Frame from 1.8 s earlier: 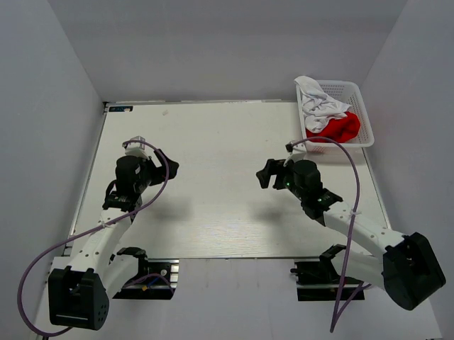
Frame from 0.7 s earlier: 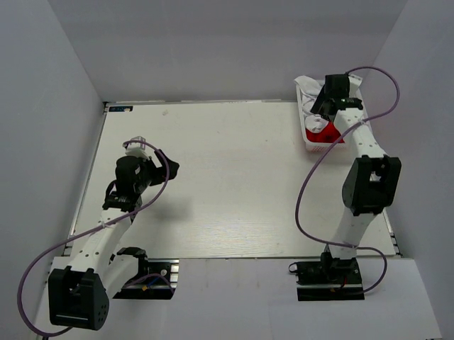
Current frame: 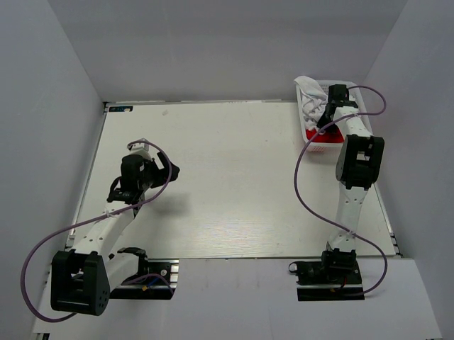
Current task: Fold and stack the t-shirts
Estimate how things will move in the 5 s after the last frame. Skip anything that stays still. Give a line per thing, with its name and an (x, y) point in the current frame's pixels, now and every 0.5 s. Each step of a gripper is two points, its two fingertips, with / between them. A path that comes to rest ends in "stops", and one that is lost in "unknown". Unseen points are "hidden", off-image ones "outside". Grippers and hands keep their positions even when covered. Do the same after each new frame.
white t-shirt: (319, 106) (319, 93) (334, 80) (329, 64) (266, 108) (207, 159) (196, 172) stops
red t-shirt: (335, 130) (331, 121) (340, 101) (341, 74) (292, 109) (255, 152) (258, 162) (258, 162) (274, 136) (316, 79) (331, 110)
robot's left gripper: (159, 174)/(178, 169) (158, 172)/(177, 166) (161, 172)/(179, 167) (161, 172)/(180, 167) (160, 170)/(179, 165) (152, 170)/(171, 162) (155, 172)/(174, 165) (157, 173)/(175, 166) (157, 173)/(175, 166) (155, 175)/(174, 167) (149, 194)/(166, 180)
robot's right gripper: (323, 130)/(326, 132) (334, 104)/(336, 105) (356, 57)/(359, 58) (362, 25)/(365, 25) (291, 33)/(292, 32) (258, 142)/(273, 141) (269, 162)/(289, 161) (257, 164)/(271, 163) (270, 145)/(271, 145) (321, 58)/(322, 58) (324, 103)/(345, 110)

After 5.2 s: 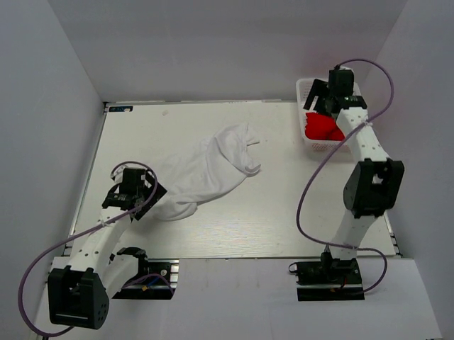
white t-shirt: (199, 171) (199, 171) (199, 171) (208, 159) (210, 145) (210, 159) (211, 181) (211, 193) stops
robot's left gripper: (147, 209)/(163, 193) (153, 221)/(163, 211) (161, 210)/(161, 210) (149, 160)/(149, 160) (111, 127)/(111, 127) (119, 110)/(119, 110) (142, 161)/(160, 148) (166, 177)/(183, 165) (181, 198)/(195, 191) (187, 192)/(187, 192) (187, 166)/(187, 166)
robot's right gripper: (308, 106)/(329, 113) (251, 159)/(270, 155) (246, 173)/(252, 170) (269, 133)/(269, 133) (325, 103)/(325, 103) (316, 101)/(316, 101) (272, 144)/(293, 145) (266, 158)/(286, 161) (256, 184)/(275, 186) (258, 191)/(277, 193) (258, 190)/(277, 191)

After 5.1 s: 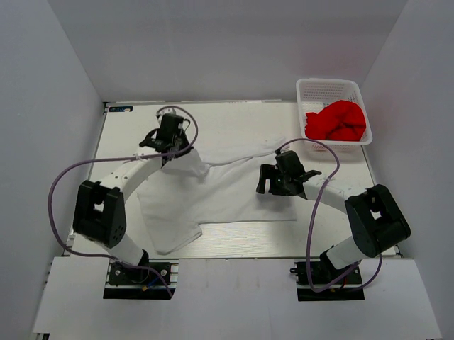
white t-shirt: (211, 191) (210, 177) stops
robot's left gripper: (188, 148)/(188, 148) (166, 104)/(182, 95) (163, 107)/(183, 100) (175, 124)/(193, 119) (171, 130)/(189, 123) (158, 131)/(175, 124) (172, 124)/(190, 118) (182, 177)/(200, 169) (181, 183)/(199, 176) (179, 189)/(198, 183) (169, 154)/(189, 146)
robot's right gripper: (258, 190)/(277, 191) (259, 189)/(278, 190) (263, 191)/(283, 191) (264, 173)/(285, 174) (259, 185)/(279, 187) (256, 190)/(275, 191) (253, 147)/(272, 149) (261, 146)/(272, 147) (267, 141)/(267, 141) (269, 112)/(283, 116) (251, 131)/(270, 132)

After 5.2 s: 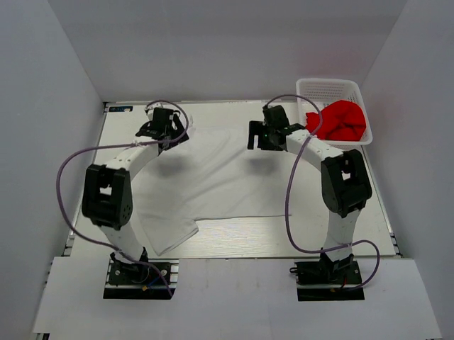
white t-shirt: (209, 175) (208, 169) (208, 157) (209, 152) (209, 152) (209, 152) (209, 152) (209, 152) (209, 151) (210, 147) (212, 138)
robot's left gripper: (162, 147)/(182, 138) (160, 139)/(178, 131) (164, 126)/(181, 118) (161, 134)/(179, 125) (152, 218)/(170, 203) (158, 229)/(167, 220) (162, 222)/(162, 222) (162, 220)/(162, 220) (165, 206)/(165, 206) (169, 163)/(169, 163) (170, 129)/(170, 129)
robot's right gripper: (249, 147)/(269, 147) (254, 157)/(273, 158) (257, 141)/(276, 143) (256, 140)/(276, 141) (266, 164)/(286, 169) (268, 164)/(289, 170) (277, 183)/(298, 187) (278, 189)/(291, 192) (285, 190)/(285, 190) (280, 168)/(280, 168) (283, 145)/(283, 145)

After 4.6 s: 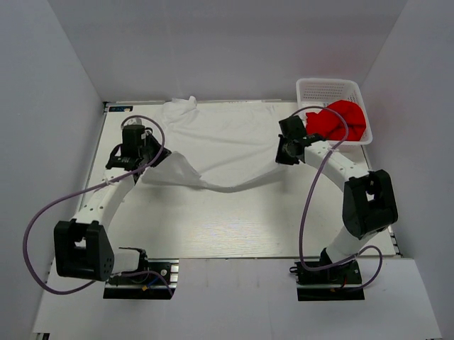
white t-shirt: (211, 145) (212, 135) (212, 135) (212, 135) (210, 150) (209, 172) (209, 179) stops
robot's left gripper: (169, 152)/(169, 152) (170, 121)/(170, 121) (163, 122)/(181, 114) (162, 153)/(180, 144) (160, 169)/(177, 158) (149, 196)/(166, 181) (144, 139)/(162, 126) (147, 134)/(166, 124) (149, 134)/(166, 127) (162, 135)/(162, 135) (162, 137)/(162, 137)
robot's right gripper: (280, 162)/(280, 162) (284, 140)/(284, 140) (272, 136)/(285, 139) (258, 152)/(277, 155) (263, 164)/(282, 167) (269, 183)/(290, 186) (258, 132)/(279, 135) (263, 125)/(282, 128) (266, 124)/(285, 125) (262, 129)/(279, 130) (266, 132)/(266, 132)

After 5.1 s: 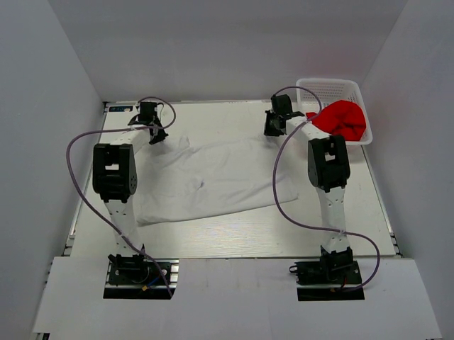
white t-shirt: (209, 179) (209, 183) (214, 191) (215, 196) (215, 195) (216, 189) (222, 177) stops
robot's left gripper: (161, 139)/(161, 139) (154, 154)/(154, 154) (149, 181)/(149, 181) (144, 215)/(158, 197) (156, 197)/(171, 181) (163, 169)/(178, 156) (213, 115)/(228, 109) (215, 112)/(230, 107) (200, 90)/(220, 86) (186, 208)/(204, 202) (195, 241)/(207, 239)
robot's right gripper: (267, 134)/(267, 134) (273, 142)/(273, 142) (280, 154)/(280, 154) (277, 175)/(293, 176) (261, 163)/(279, 165) (252, 189)/(270, 188) (219, 236)/(231, 221) (219, 246)/(228, 227) (221, 234)/(232, 216) (239, 234)/(256, 224) (236, 240)/(252, 234)

